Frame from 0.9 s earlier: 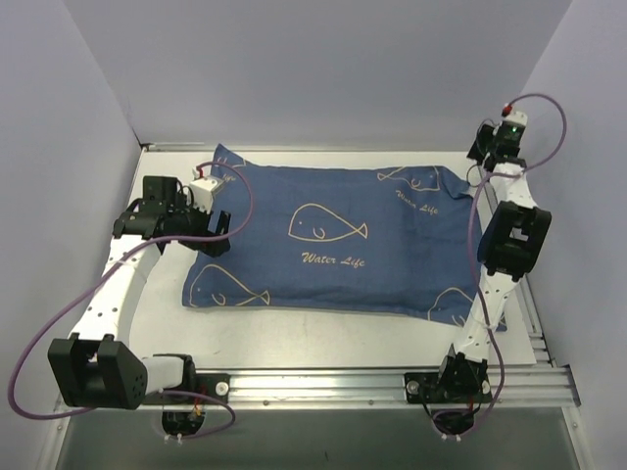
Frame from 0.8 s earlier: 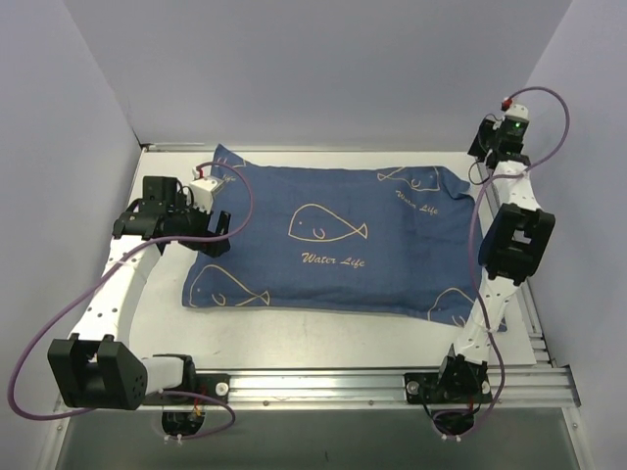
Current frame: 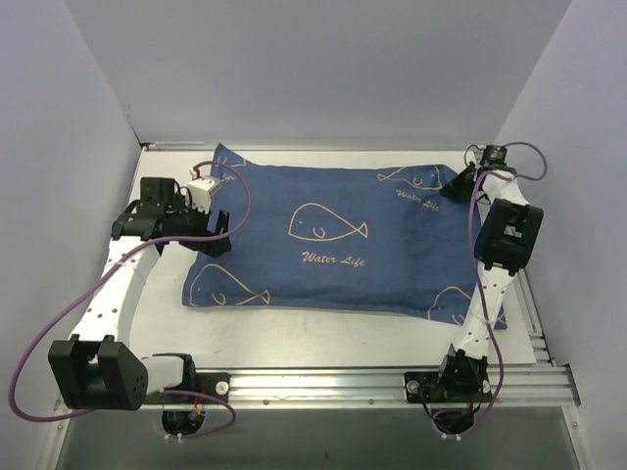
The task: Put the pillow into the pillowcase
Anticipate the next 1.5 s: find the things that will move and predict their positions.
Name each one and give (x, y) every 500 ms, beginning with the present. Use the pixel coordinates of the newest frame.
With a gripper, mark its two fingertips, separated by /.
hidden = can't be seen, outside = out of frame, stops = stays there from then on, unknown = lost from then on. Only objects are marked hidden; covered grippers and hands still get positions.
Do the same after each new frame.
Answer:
robot's left gripper: (204, 235)/(231, 246) (205, 237)/(231, 247) (199, 225)/(226, 234) (196, 226)/(223, 235)
robot's right gripper: (441, 192)/(443, 195) (468, 179)/(471, 182) (462, 164)/(492, 175) (438, 212)/(475, 204)

